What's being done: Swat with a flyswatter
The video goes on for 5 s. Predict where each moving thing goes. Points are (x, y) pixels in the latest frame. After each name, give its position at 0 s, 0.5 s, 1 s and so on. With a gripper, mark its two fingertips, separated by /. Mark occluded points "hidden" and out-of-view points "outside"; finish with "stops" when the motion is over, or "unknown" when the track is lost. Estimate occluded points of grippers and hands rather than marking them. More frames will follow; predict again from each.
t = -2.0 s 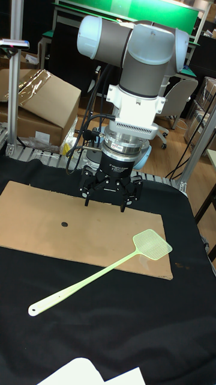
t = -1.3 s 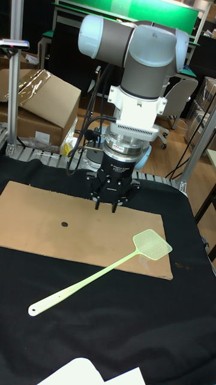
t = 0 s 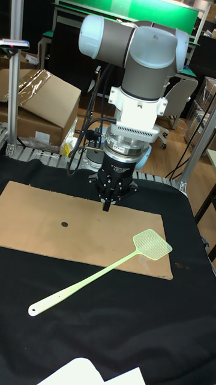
black two-finger gripper: (104, 210)/(107, 211) (107, 211)/(110, 212) (111, 212)/(114, 213) (115, 213)/(117, 214) (118, 213)/(121, 214) (117, 212)/(119, 212) (110, 215)/(112, 216) (102, 220)/(105, 221) (99, 223)/(102, 224) (96, 225)/(99, 226) (94, 227)/(98, 228)

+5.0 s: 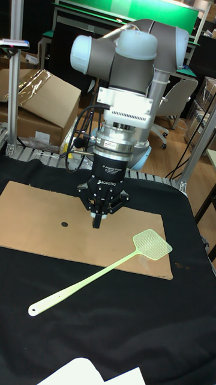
black two-finger gripper: (94, 227)/(98, 228) (87, 227)/(94, 228) (83, 224)/(89, 225) (79, 220)/(84, 221) (77, 219)/(80, 220) (77, 219)/(80, 219) (77, 219)/(80, 219) (78, 219)/(80, 220) (77, 221)/(80, 221) (77, 222)/(80, 222) (78, 222)/(82, 223)

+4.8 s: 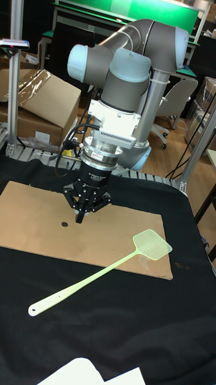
black two-finger gripper: (77, 222)/(80, 223) (80, 222)/(84, 222) (80, 225)/(84, 226) (79, 228)/(82, 229) (80, 228)/(84, 230) (81, 229)/(85, 230) (87, 230)/(98, 231) (89, 229)/(102, 230) (89, 227)/(103, 229) (89, 225)/(105, 227) (86, 224)/(101, 227)

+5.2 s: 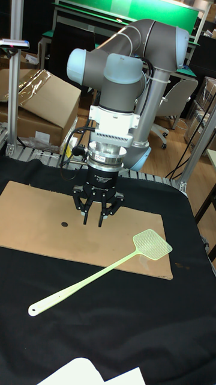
black two-finger gripper: (85, 224)/(100, 226) (87, 225)/(101, 227) (87, 225)/(101, 227) (85, 224)/(99, 226) (83, 222)/(98, 225) (80, 220)/(98, 223) (78, 218)/(97, 222) (79, 240)/(100, 243) (79, 250)/(101, 254) (78, 256)/(100, 259) (76, 262)/(99, 265)

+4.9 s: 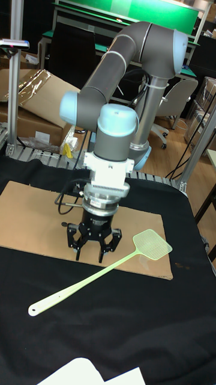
light green flyswatter: (103, 272) (103, 272) (103, 272) (104, 273) (104, 273) (104, 273) (103, 272) (96, 267) (87, 262) (87, 252) (94, 238)
black two-finger gripper: (77, 260)/(100, 263) (72, 270)/(94, 274) (68, 278)/(90, 281) (67, 280)/(89, 284) (68, 282)/(91, 286) (71, 284)/(93, 288) (69, 285)/(90, 290) (71, 287)/(86, 290) (73, 286)/(83, 288) (81, 278)/(89, 279) (94, 265)/(101, 265)

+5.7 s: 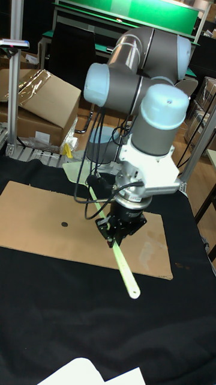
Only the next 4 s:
light green flyswatter: (104, 218) (97, 225) (91, 232) (92, 242) (92, 250) (95, 262) (97, 271) (94, 266) (90, 262)
black two-finger gripper: (111, 247)/(118, 245) (107, 253)/(114, 250) (104, 259)/(111, 255) (105, 267)/(112, 264) (106, 274)/(113, 271) (110, 286)/(117, 283) (112, 296)/(119, 292) (106, 292)/(114, 289) (100, 288)/(108, 286)

